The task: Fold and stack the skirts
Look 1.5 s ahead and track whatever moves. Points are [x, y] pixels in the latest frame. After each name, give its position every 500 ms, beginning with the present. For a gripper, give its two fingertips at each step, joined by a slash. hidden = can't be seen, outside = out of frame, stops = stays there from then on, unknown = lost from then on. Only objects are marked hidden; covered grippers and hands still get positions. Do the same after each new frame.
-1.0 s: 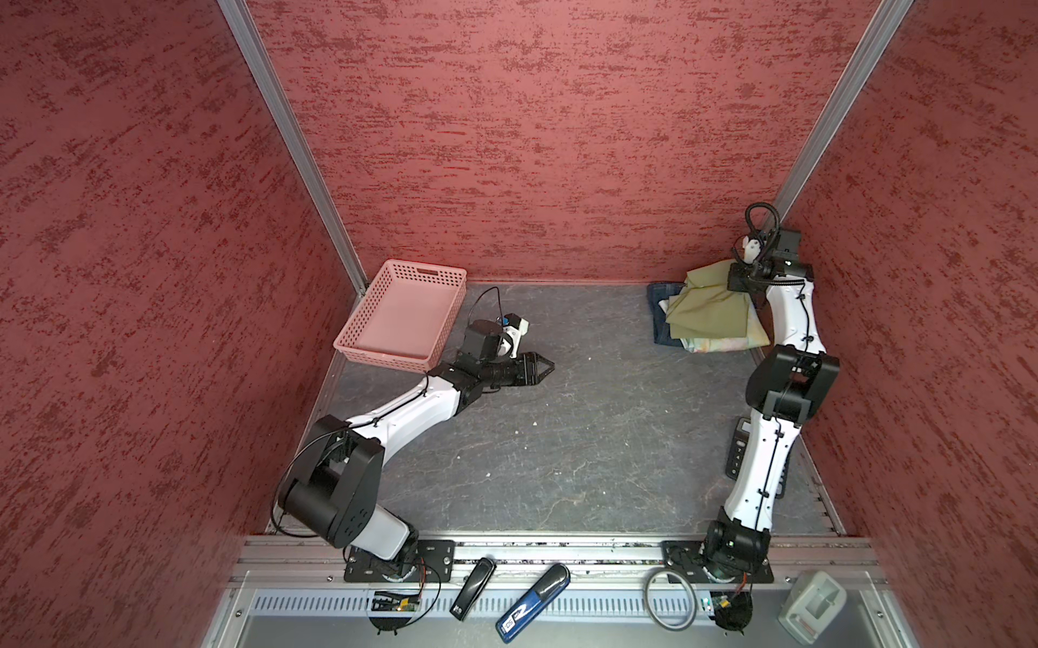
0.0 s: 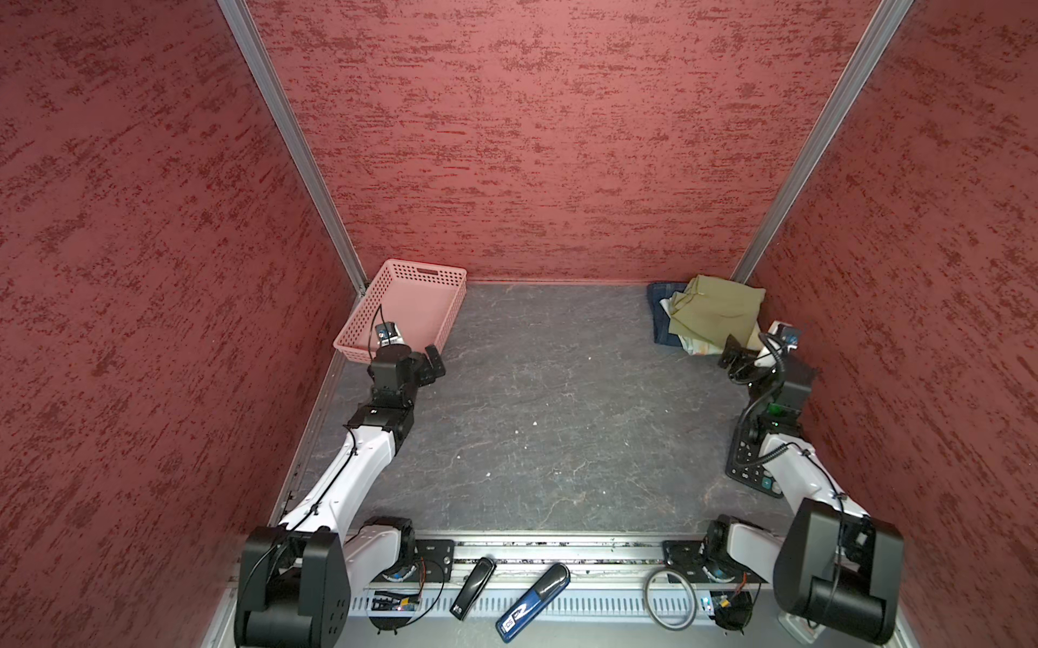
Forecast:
robot's right gripper: [732, 335]/[775, 346] [686, 368]/[724, 377] [681, 361]/[720, 368] [682, 360]/[722, 368]

